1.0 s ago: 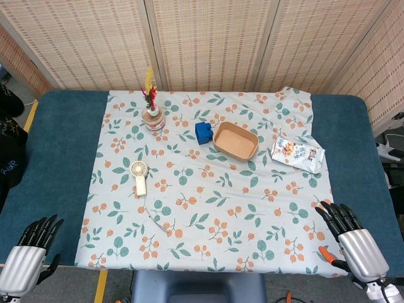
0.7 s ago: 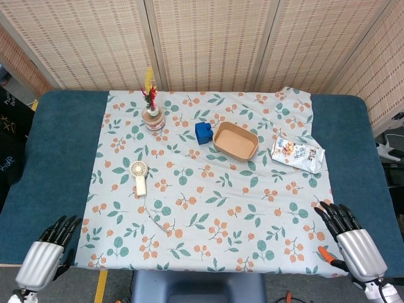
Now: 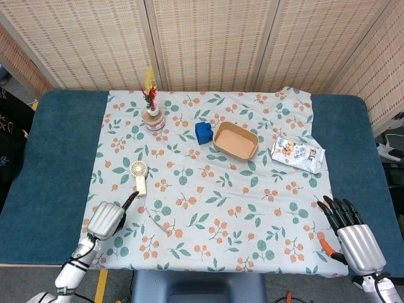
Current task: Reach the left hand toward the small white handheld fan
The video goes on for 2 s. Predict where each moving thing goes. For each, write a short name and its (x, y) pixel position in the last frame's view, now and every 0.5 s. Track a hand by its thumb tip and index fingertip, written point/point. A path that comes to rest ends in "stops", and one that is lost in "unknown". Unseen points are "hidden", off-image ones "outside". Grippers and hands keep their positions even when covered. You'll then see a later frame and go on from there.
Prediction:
left robot hand: (125, 213)/(138, 192) (129, 200)/(141, 180) stops

